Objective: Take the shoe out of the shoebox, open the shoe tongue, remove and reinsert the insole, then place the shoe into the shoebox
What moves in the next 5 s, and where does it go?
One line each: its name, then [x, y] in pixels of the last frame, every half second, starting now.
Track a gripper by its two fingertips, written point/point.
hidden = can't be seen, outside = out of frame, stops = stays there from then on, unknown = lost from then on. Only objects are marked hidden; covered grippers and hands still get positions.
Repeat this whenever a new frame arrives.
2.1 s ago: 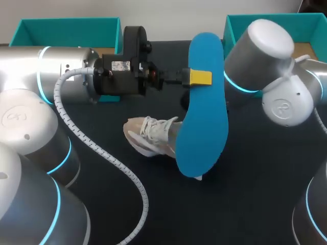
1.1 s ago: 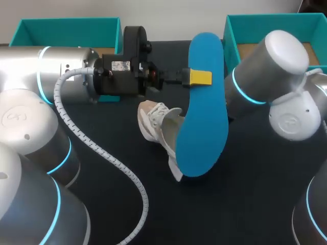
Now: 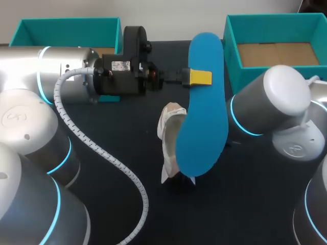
blue and black insole: [204, 109] [204, 109] [204, 109] [204, 109] [204, 109] [204, 109] [204, 109] [204, 109] [200, 107] [193, 104] [177, 97]
robot's left gripper: [211, 81]/[211, 80] [211, 81]/[211, 80] [211, 81]/[211, 80] [211, 81]/[211, 80] [211, 81]/[211, 80] [211, 81]/[211, 80] [211, 81]/[211, 80] [211, 81]/[211, 80] [211, 81]/[211, 80] [200, 89]/[200, 90] [180, 91]/[180, 93]
robot's right gripper: [189, 153]/[190, 154] [191, 159]/[192, 159] [184, 155]/[196, 158] [178, 150]/[203, 155] [185, 147]/[209, 153] [185, 129]/[204, 143] [197, 113]/[206, 130] [203, 100]/[207, 119] stops

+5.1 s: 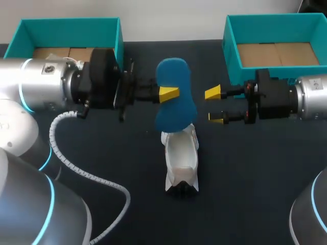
blue and black insole: [175, 96] [175, 96] [172, 103] [167, 116] [177, 122] [181, 122] [184, 118] [187, 120] [187, 124] stops
robot's left gripper: [179, 91]/[179, 93] [178, 93]/[178, 95] [166, 107]/[166, 109] [169, 127]/[168, 128] [180, 136]/[180, 136] [187, 138]/[187, 138] [186, 136]/[185, 141] [163, 122]/[161, 139] [163, 109]/[150, 129] [167, 108]/[144, 124] [172, 103]/[145, 121]
robot's right gripper: [204, 100]/[208, 118] [204, 99]/[208, 118] [204, 99]/[208, 118] [200, 99]/[202, 118] [186, 99]/[188, 118] [182, 109]/[182, 115] [182, 112]/[182, 113] [186, 115]/[186, 116] [185, 119]/[185, 120] stops

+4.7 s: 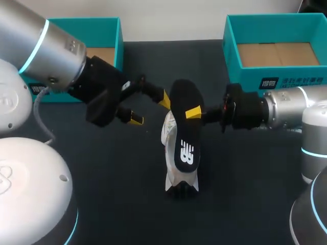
blue and black insole: [186, 125] [188, 125] [186, 124] [186, 124] [186, 124] [187, 124] [188, 124] [189, 125] [188, 126] [184, 127] [180, 129]
robot's left gripper: [168, 108]/[144, 123] [174, 97]/[145, 115] [191, 97]/[158, 111] [196, 101]/[162, 110] [202, 100]/[167, 107] [195, 99]/[162, 109] [179, 101]/[149, 114] [167, 101]/[143, 118] [162, 104]/[142, 121] [160, 107]/[149, 127] [167, 109]/[165, 123]
robot's right gripper: [185, 119]/[185, 120] [186, 119]/[186, 120] [185, 118]/[185, 119] [184, 118]/[184, 119] [185, 118]/[185, 119] [185, 118]/[185, 118] [186, 117]/[186, 118] [187, 119]/[187, 120] [187, 120]/[187, 121] [183, 120]/[183, 121] [179, 123]/[179, 124]

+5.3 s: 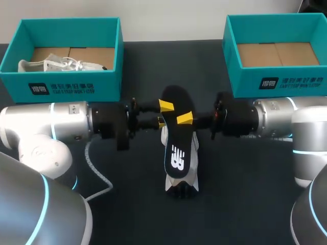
blue and black insole: [178, 131] [175, 131] [175, 132] [166, 127] [157, 124] [155, 122] [153, 127] [150, 133] [150, 141] [158, 154] [165, 167]
robot's left gripper: [173, 110]/[172, 121] [180, 112]/[179, 118] [181, 116]/[181, 117] [174, 112]/[174, 114] [167, 113]/[167, 115] [166, 112]/[166, 114] [166, 112]/[166, 114] [168, 118]/[168, 120] [167, 134]/[167, 136] [174, 149]/[174, 151] [180, 158]/[180, 160]
robot's right gripper: [176, 124]/[176, 125] [173, 124]/[173, 125] [174, 125]/[174, 126] [188, 119]/[189, 128] [190, 114]/[194, 112] [190, 119]/[195, 114] [199, 134]/[201, 114] [202, 135]/[203, 111] [205, 149]/[205, 122] [204, 156]/[203, 129] [206, 162]/[203, 134]

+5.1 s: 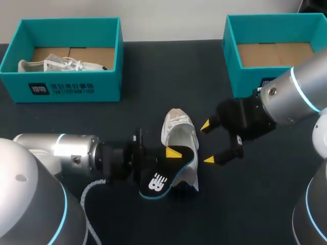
blue and black insole: [167, 170] [168, 173] [170, 174] [173, 174] [176, 170] [177, 167] [178, 164] [180, 165] [181, 163] [180, 158] [180, 158]
robot's left gripper: [181, 159]/[181, 161] [182, 162]/[182, 164] [183, 163]/[183, 165] [186, 165]/[186, 167] [187, 163]/[187, 165] [188, 161]/[188, 163] [186, 157]/[186, 159] [187, 157]/[187, 159] [188, 150]/[187, 161] [185, 149]/[185, 160] [177, 160]/[177, 162]

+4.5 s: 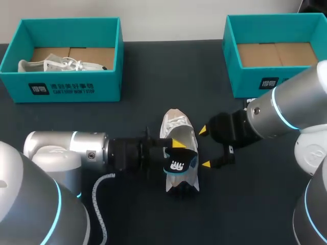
blue and black insole: [180, 158] [180, 158] [180, 155] [180, 152] [180, 149] [180, 147] stops
robot's left gripper: [185, 149]/[185, 160] [177, 160]/[177, 162] [176, 158]/[176, 159] [177, 152]/[177, 156] [180, 153]/[180, 160] [179, 157]/[179, 159] [181, 152]/[180, 155] [183, 157]/[182, 160] [182, 156]/[181, 158] [185, 150]/[183, 159] [184, 142]/[178, 166]

